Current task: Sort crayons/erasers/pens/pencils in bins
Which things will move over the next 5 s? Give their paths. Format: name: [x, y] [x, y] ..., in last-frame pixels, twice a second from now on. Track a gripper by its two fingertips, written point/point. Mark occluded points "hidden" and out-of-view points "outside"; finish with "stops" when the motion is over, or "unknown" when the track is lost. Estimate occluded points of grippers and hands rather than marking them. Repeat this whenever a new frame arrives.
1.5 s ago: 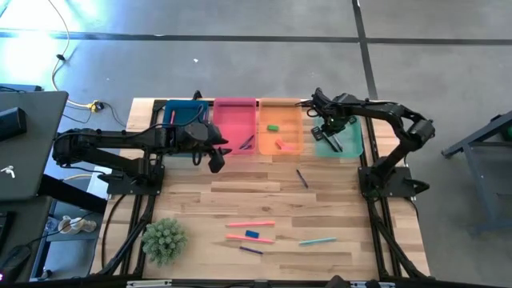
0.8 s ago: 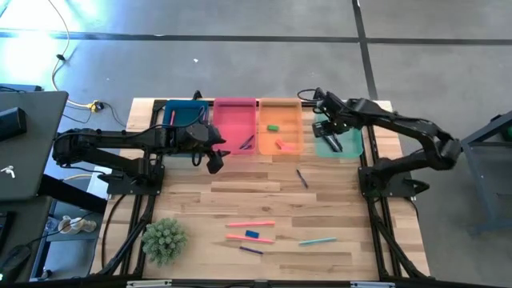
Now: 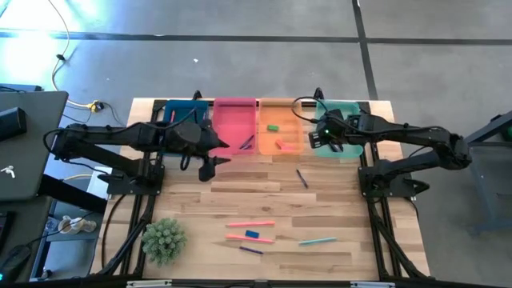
pink pencil: [250, 238] [250, 238] [250, 238] [250, 238] [250, 238] [250, 238] [250, 238] [250, 238] [250, 237] [250, 236] [244, 190]
robot's left gripper: [230, 147]/[231, 159] [228, 183]/[228, 195] [227, 204]/[228, 216] [228, 210]/[228, 222] [228, 220]/[228, 232] [230, 227]/[230, 239] [230, 233]/[230, 245] [231, 235]/[231, 240] [230, 239]/[230, 240] [231, 237]/[231, 238] [230, 196]/[230, 197]
robot's right gripper: [319, 135]/[326, 133] [321, 136]/[328, 134] [321, 137]/[328, 134] [321, 136]/[327, 134] [321, 136]/[327, 134] [322, 134]/[328, 132] [321, 134]/[328, 132] [321, 134]/[328, 132] [320, 137]/[327, 135] [318, 142]/[324, 139] [316, 145]/[322, 142]

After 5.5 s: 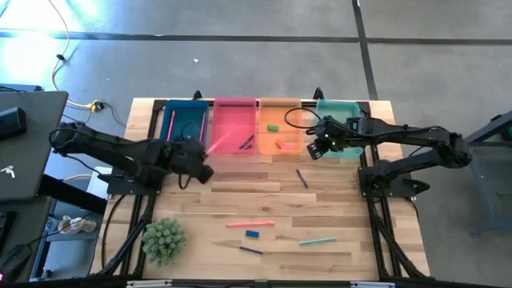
pink pencil: [210, 150] [189, 127] [183, 123] [187, 131] [191, 130] stops
robot's left gripper: [208, 155]/[209, 155] [178, 135]/[179, 135] [175, 142]/[175, 143] [178, 145]/[178, 145] [182, 141]/[183, 142] [181, 142]/[183, 143] [180, 140]/[186, 143] [188, 123]/[194, 127] [193, 112]/[199, 116] stops
robot's right gripper: [315, 145]/[321, 142] [312, 143]/[318, 141] [305, 139]/[310, 136] [299, 145]/[305, 143] [297, 158]/[302, 155] [296, 172]/[301, 169] [298, 183]/[303, 180] [302, 185]/[308, 182] [303, 185]/[309, 181] [305, 185]/[306, 184] [303, 185]/[304, 185]

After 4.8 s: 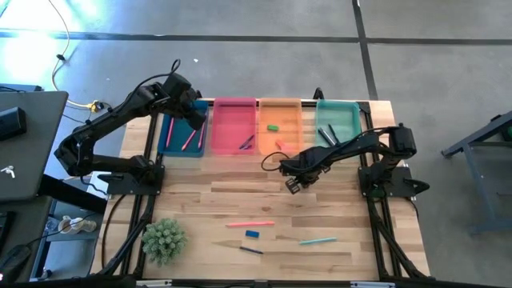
robot's left gripper: [194, 112]/[200, 116] [199, 117]/[204, 121] [206, 123]/[211, 131] [220, 132]/[221, 141] [230, 137]/[229, 148] [241, 137]/[242, 145] [246, 139]/[247, 143] [246, 141]/[246, 141] [246, 141]/[246, 141] [245, 138]/[245, 138] [232, 119]/[232, 119]
robot's right gripper: [306, 184]/[306, 184] [294, 190]/[294, 190] [276, 187]/[277, 187] [253, 173]/[253, 173] [241, 159]/[241, 159] [241, 149]/[241, 149] [241, 148]/[241, 148] [241, 148]/[241, 148] [242, 146]/[242, 146] [242, 146]/[244, 142] [244, 154]/[246, 148]

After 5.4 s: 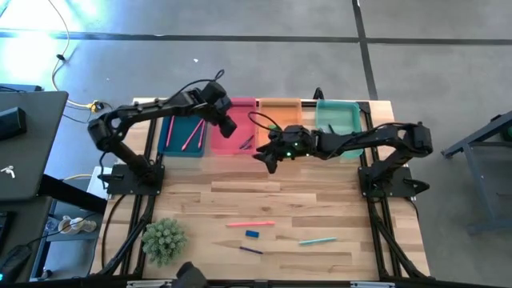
robot's left gripper: [233, 125]/[233, 125] [232, 130]/[233, 131] [232, 130]/[234, 132] [234, 127]/[238, 130] [237, 114]/[241, 118] [241, 115]/[244, 120] [240, 115]/[243, 120] [239, 115]/[243, 120] [237, 117]/[240, 122] [227, 118]/[230, 124] [226, 121]/[229, 127]
robot's right gripper: [253, 157]/[256, 152] [270, 181]/[273, 176] [293, 211]/[295, 205] [311, 226]/[313, 219] [316, 233]/[317, 226] [318, 235]/[318, 228] [320, 240]/[320, 233] [318, 244]/[318, 237] [320, 240]/[320, 237] [319, 239]/[319, 239] [313, 240]/[313, 240]

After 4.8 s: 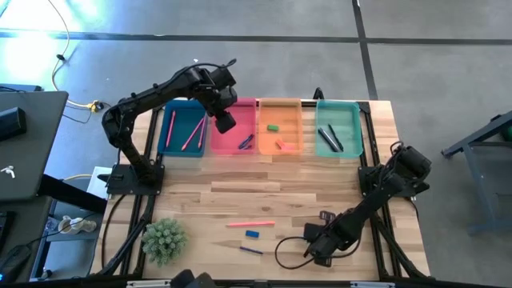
light teal pen: hidden hidden [311, 177] [328, 143] hidden hidden [344, 127] stops
robot's left gripper: [226, 120]/[229, 126] [228, 124]/[230, 130] [232, 130]/[234, 137] [237, 133]/[239, 140] [238, 139]/[241, 145] [244, 148]/[245, 155] [252, 156]/[252, 164] [252, 160]/[252, 168] [251, 157]/[253, 167] [256, 154]/[258, 166] [262, 167]/[262, 180]
robot's right gripper: [316, 242]/[316, 242] [304, 225]/[304, 225] [305, 174]/[305, 174] [327, 137]/[327, 137] [348, 121]/[348, 121] [344, 126]/[344, 126] [337, 129]/[337, 129] [337, 136]/[337, 136] [334, 135]/[338, 132] [336, 124]/[341, 123] [326, 133]/[330, 132]

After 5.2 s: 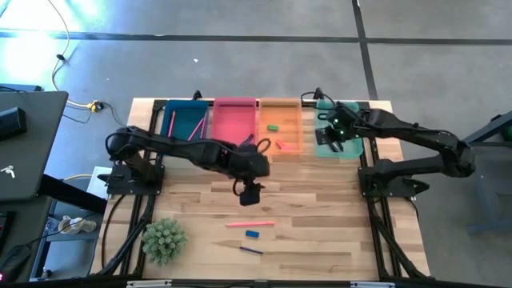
pink pencil: [250, 224] [250, 224] [250, 224] [250, 224] [250, 224] [250, 223] hidden hidden hidden hidden [183, 127]
robot's left gripper: [263, 173]/[264, 186] [270, 194]/[271, 207] [270, 205]/[271, 217] [269, 211]/[270, 224] [267, 218]/[268, 230] [268, 219]/[268, 223] [265, 219]/[265, 219] [256, 196]/[256, 196] [230, 158]/[230, 158] [207, 115]/[207, 115] [196, 110]/[196, 110]

